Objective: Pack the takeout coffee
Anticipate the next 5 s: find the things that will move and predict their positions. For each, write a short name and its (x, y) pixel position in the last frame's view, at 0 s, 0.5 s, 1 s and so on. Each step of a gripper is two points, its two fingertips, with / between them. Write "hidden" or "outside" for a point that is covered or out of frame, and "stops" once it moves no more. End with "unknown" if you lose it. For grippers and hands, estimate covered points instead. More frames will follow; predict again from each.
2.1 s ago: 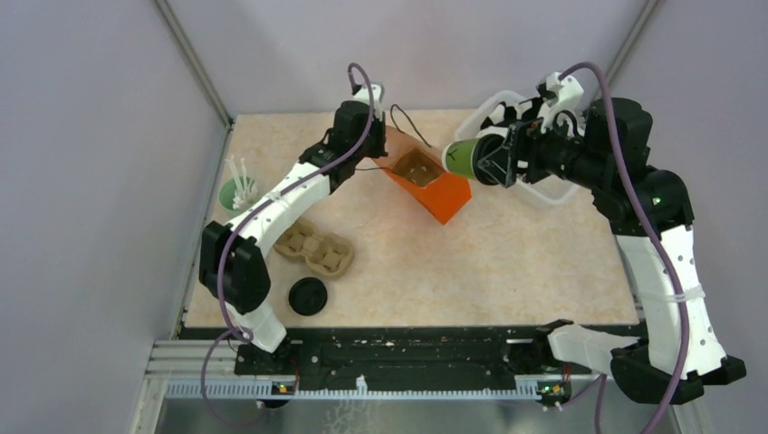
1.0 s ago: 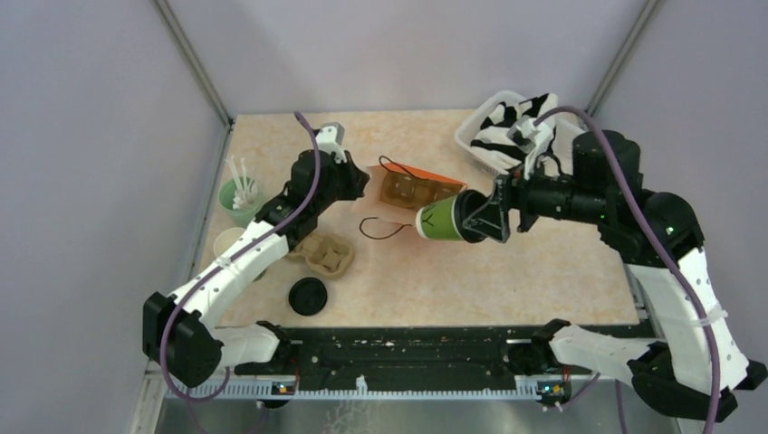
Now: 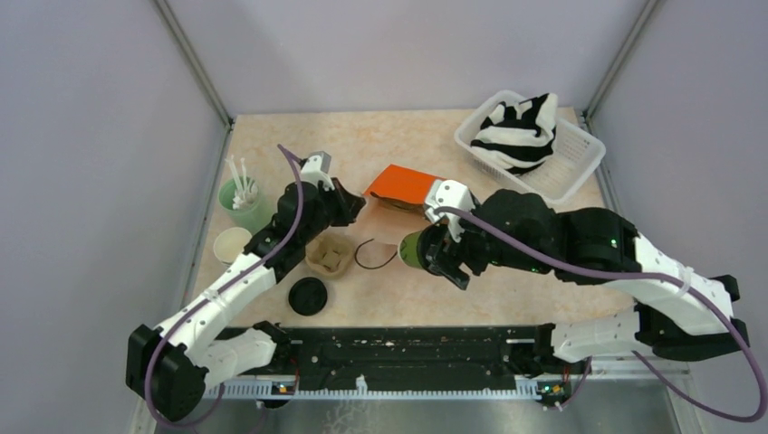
robot's right gripper: (431, 262)/(448, 229) (428, 249)/(443, 216) (421, 246)/(430, 214) (414, 249)/(420, 218) (414, 241)/(420, 211) (420, 233)/(425, 204) (417, 229)/(422, 199) (416, 219)/(417, 190) (422, 219)/(422, 191) (421, 210)/(422, 183) (421, 206)/(422, 179)

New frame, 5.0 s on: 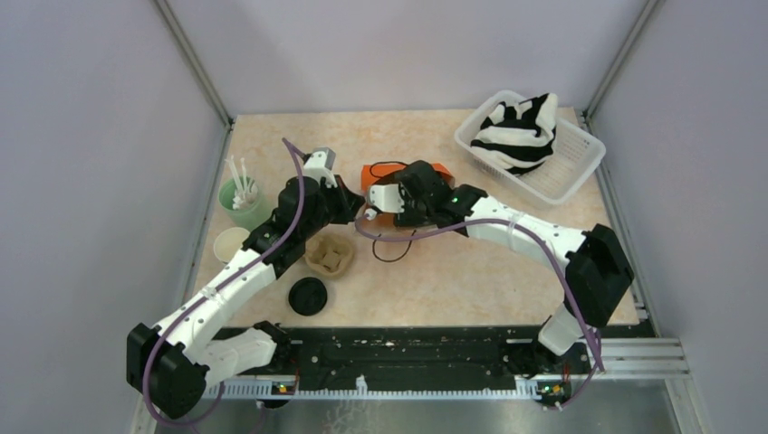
orange paper bag: (407, 198) (404, 197) (403, 194) (407, 197) (413, 201) (422, 204) (421, 206) (418, 207) (419, 204) stops
robot's left gripper: (363, 198)/(363, 198) (362, 199)/(362, 199) (361, 198)/(361, 198) (361, 196)/(361, 196) (368, 193)/(368, 193) (376, 191)/(376, 191) (376, 188)/(376, 188) (372, 175)/(378, 174) (335, 163)/(364, 161) (305, 163)/(339, 163) (303, 164)/(337, 164)
robot's right gripper: (421, 205)/(422, 178) (418, 201)/(420, 175) (417, 197)/(418, 171) (418, 199)/(418, 173) (426, 210)/(428, 183) (431, 224)/(435, 197) (429, 234)/(433, 207) (425, 234)/(431, 208) (424, 229)/(431, 204) (422, 225)/(431, 202) (417, 221)/(427, 199)

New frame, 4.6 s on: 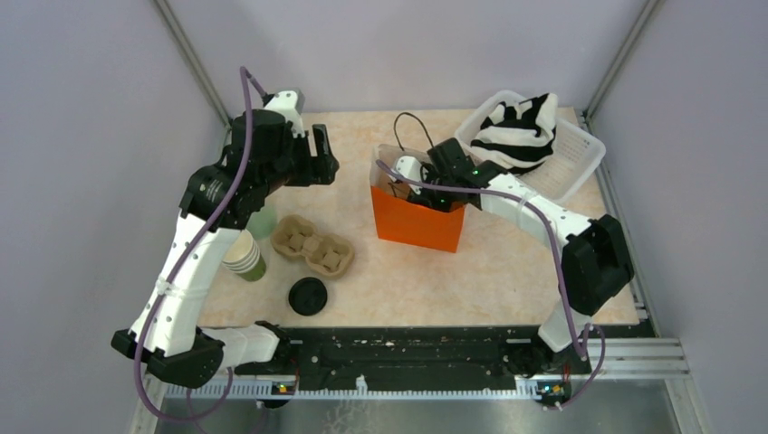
orange paper bag: (419, 200) (420, 199) (425, 200) (433, 201) (437, 201) stops
robot's left gripper: (304, 163)/(337, 163) (303, 164)/(337, 164) (307, 166)/(340, 164) (306, 169)/(338, 166) (312, 171)/(343, 169) (309, 178)/(346, 174) (297, 190)/(337, 181) (235, 177)/(271, 161) (235, 163)/(252, 157) (240, 170)/(253, 166) (240, 159)/(242, 158)
robot's right gripper: (422, 224)/(431, 201) (418, 219)/(428, 197) (426, 218)/(438, 197) (430, 226)/(446, 199) (427, 207)/(446, 183) (433, 185)/(460, 160) (453, 164)/(488, 144) (481, 165)/(519, 150) (473, 169)/(513, 151) (473, 167)/(513, 145) (474, 167)/(514, 144)

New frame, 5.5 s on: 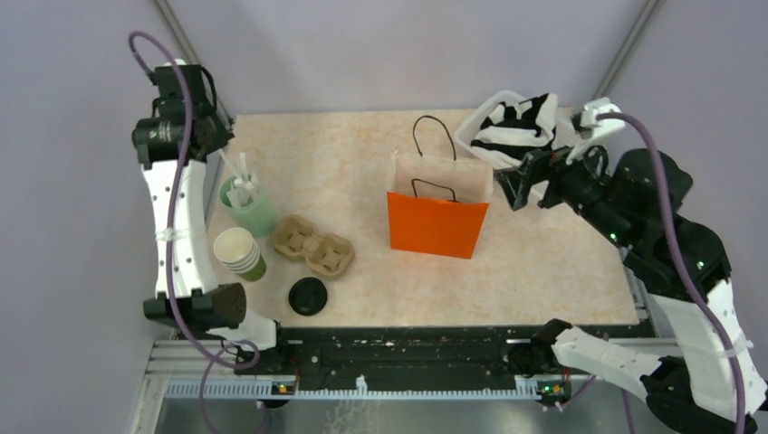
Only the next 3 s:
white wrapped straw: (233, 169) (233, 160) (329, 134) (393, 149) (402, 169) (431, 187) (448, 194)
robot's left gripper: (214, 140)/(214, 140) (199, 127)/(200, 126) (289, 112)/(290, 112) (362, 118)/(362, 118) (382, 141)/(389, 143) (352, 122)/(392, 135) (293, 106)/(337, 119)
robot's right gripper: (496, 169)/(538, 154) (512, 165)/(550, 157) (532, 172)/(571, 164) (554, 181)/(591, 176) (556, 185)/(592, 181) (568, 184)/(605, 183) (592, 173)/(626, 174)

